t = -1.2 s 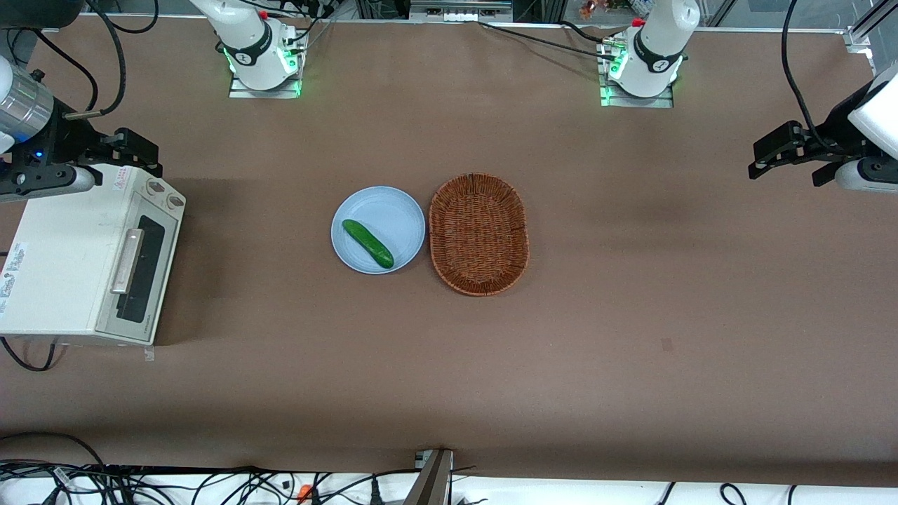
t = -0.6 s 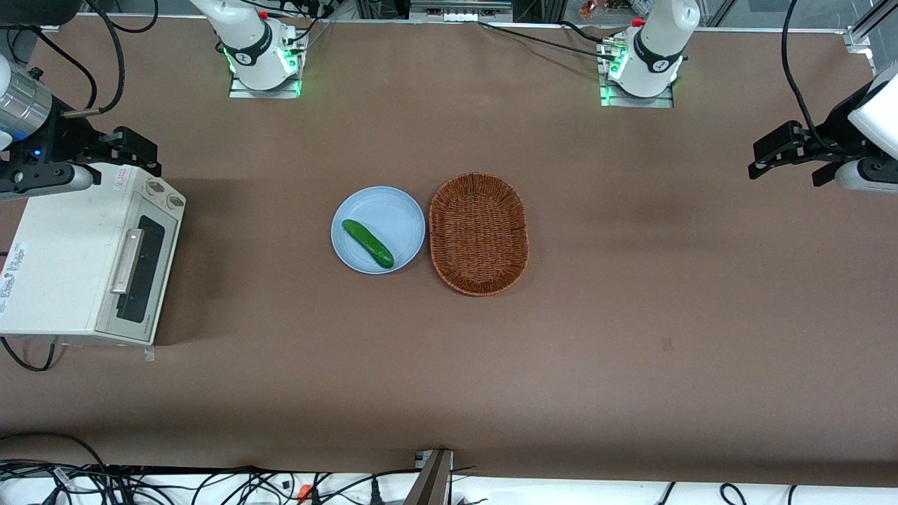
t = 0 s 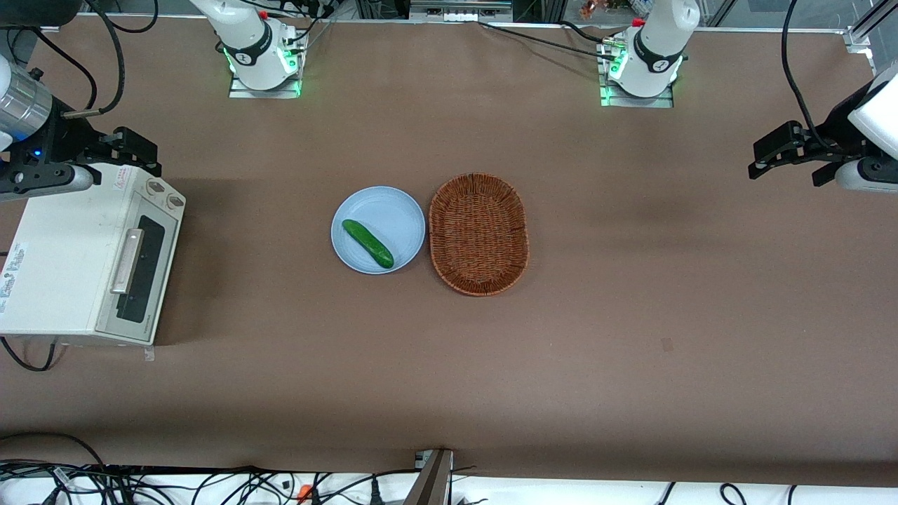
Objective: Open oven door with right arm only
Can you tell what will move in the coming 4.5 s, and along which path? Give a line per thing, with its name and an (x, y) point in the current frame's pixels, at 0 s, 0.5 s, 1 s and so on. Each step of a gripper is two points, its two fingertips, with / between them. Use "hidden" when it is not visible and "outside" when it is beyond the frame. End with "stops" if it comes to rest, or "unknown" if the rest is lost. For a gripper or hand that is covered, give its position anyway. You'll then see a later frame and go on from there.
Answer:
white oven door with glass window: (140, 274) (140, 274) (140, 274) (140, 274) (141, 274) (142, 274) (144, 274) (162, 276) (180, 279) (198, 282)
gripper: (103, 180)/(157, 172) (102, 180)/(156, 172) (102, 188)/(155, 181) (140, 238)/(157, 236) (125, 259)/(125, 259) (130, 266)/(130, 266) (140, 267)/(140, 267) (216, 282)/(216, 282) (234, 290)/(250, 294) (179, 252)/(227, 258)

